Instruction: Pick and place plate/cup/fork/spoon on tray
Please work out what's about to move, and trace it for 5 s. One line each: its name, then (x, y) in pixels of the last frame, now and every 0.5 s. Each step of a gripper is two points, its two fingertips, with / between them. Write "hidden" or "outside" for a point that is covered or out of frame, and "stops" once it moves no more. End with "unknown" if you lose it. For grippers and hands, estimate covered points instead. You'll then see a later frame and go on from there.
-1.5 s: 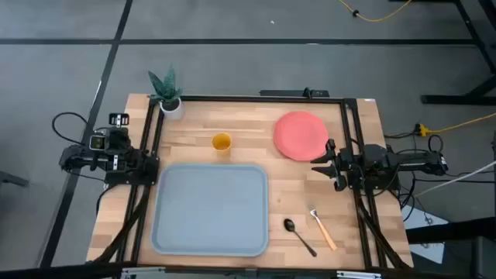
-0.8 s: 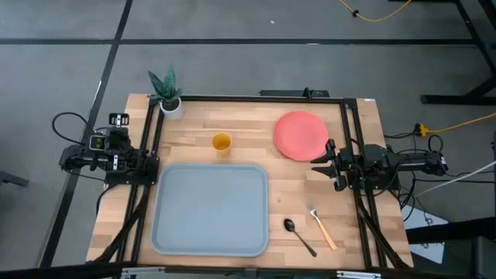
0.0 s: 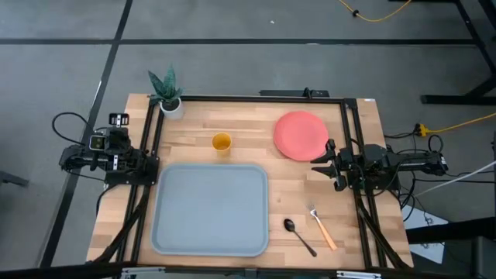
robot's left gripper: (116, 128)/(115, 131) (116, 128)/(115, 131) (116, 128)/(115, 131) (170, 149)/(169, 151) (189, 158)/(188, 160) (194, 163)/(194, 165) (194, 163)/(194, 165) (194, 162)/(194, 164) (195, 154)/(195, 156) stops
robot's right gripper: (312, 168)/(311, 162) (312, 168)/(311, 162) (312, 168)/(311, 162) (312, 168)/(311, 162) (312, 168)/(311, 163) (312, 168)/(311, 163) (312, 168)/(311, 162) (322, 161)/(320, 155) (341, 139)/(341, 132) (308, 154)/(309, 149) (298, 167)/(300, 162)

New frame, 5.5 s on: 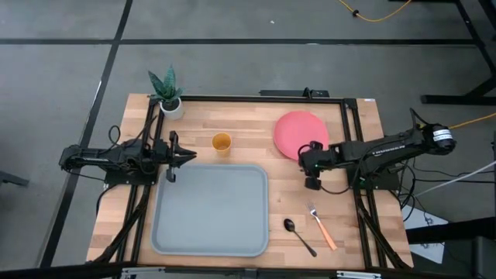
pink plate: (301, 136) (301, 136) (301, 136) (301, 136) (301, 134) (292, 139) (275, 157) (256, 174) (237, 192) (222, 206) (222, 211)
robot's right gripper: (300, 171)/(301, 165) (301, 171)/(300, 166) (298, 164)/(298, 159) (301, 163)/(301, 158) (302, 158)/(303, 154) (292, 158)/(292, 157) (285, 181)/(285, 181) (262, 222)/(262, 222) (244, 222)/(244, 221) stops

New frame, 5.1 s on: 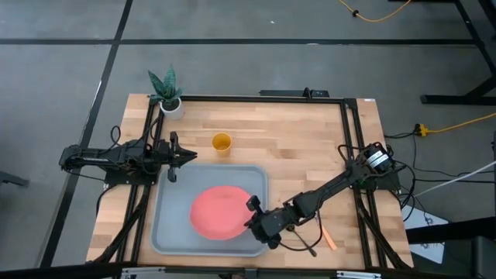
pink plate: (222, 212) (217, 213) (213, 212) (212, 210) (212, 206) (213, 208) (217, 213) (219, 216) stops
robot's right gripper: (246, 227)/(245, 226) (240, 228)/(240, 227) (237, 224)/(236, 224) (235, 223)/(235, 222) (234, 220)/(233, 219) (233, 220)/(232, 219) (236, 230)/(231, 220) (234, 231)/(229, 219) (231, 231)/(227, 219) (260, 201)/(263, 190) (276, 219)/(281, 209)

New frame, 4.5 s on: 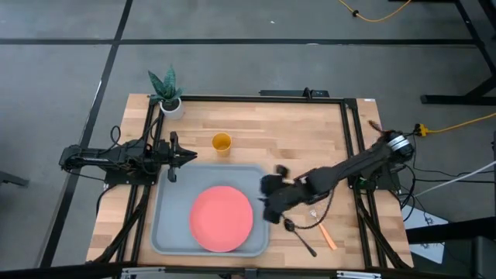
pink plate: (221, 219) (221, 219) (221, 219) (221, 219) (221, 219) (221, 219) (218, 218) (214, 217) (210, 216) stops
robot's right gripper: (260, 201)/(263, 190) (276, 219)/(281, 209) (261, 220)/(263, 210) (233, 220)/(232, 208) (246, 212)/(247, 201) (260, 223)/(259, 212) (255, 225)/(255, 214) (244, 211)/(245, 200) (265, 197)/(267, 187) (300, 204)/(306, 196) (302, 213)/(309, 205)

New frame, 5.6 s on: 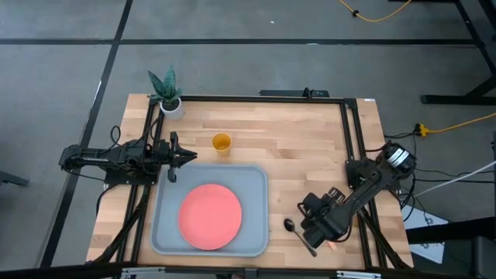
fork with orange handle: (322, 227) (322, 227) (322, 227) (322, 226) (317, 222) (299, 213) (283, 208) (269, 210) (258, 212) stops
robot's right gripper: (315, 210)/(322, 202) (328, 213)/(335, 205) (319, 227)/(328, 220) (317, 230)/(325, 223) (320, 230)/(326, 225) (319, 229)/(321, 228) (261, 208)/(263, 207) (256, 215)/(257, 215) (259, 213)/(263, 213) (277, 234)/(281, 231) (302, 239)/(306, 235)

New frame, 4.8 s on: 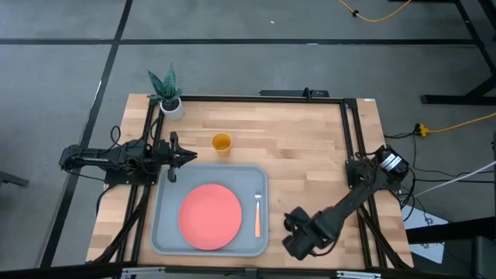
black spoon: (299, 236) hidden hidden hidden (281, 226) (250, 215) stops
robot's right gripper: (299, 237)/(303, 234) (300, 240)/(304, 237) (298, 240)/(302, 236) (298, 236)/(299, 236) (274, 230)/(274, 230) (250, 217)/(250, 217) (246, 215)/(248, 215) (246, 215)/(248, 215) (231, 191)/(233, 190) (218, 158)/(219, 156) (220, 150)/(220, 148)

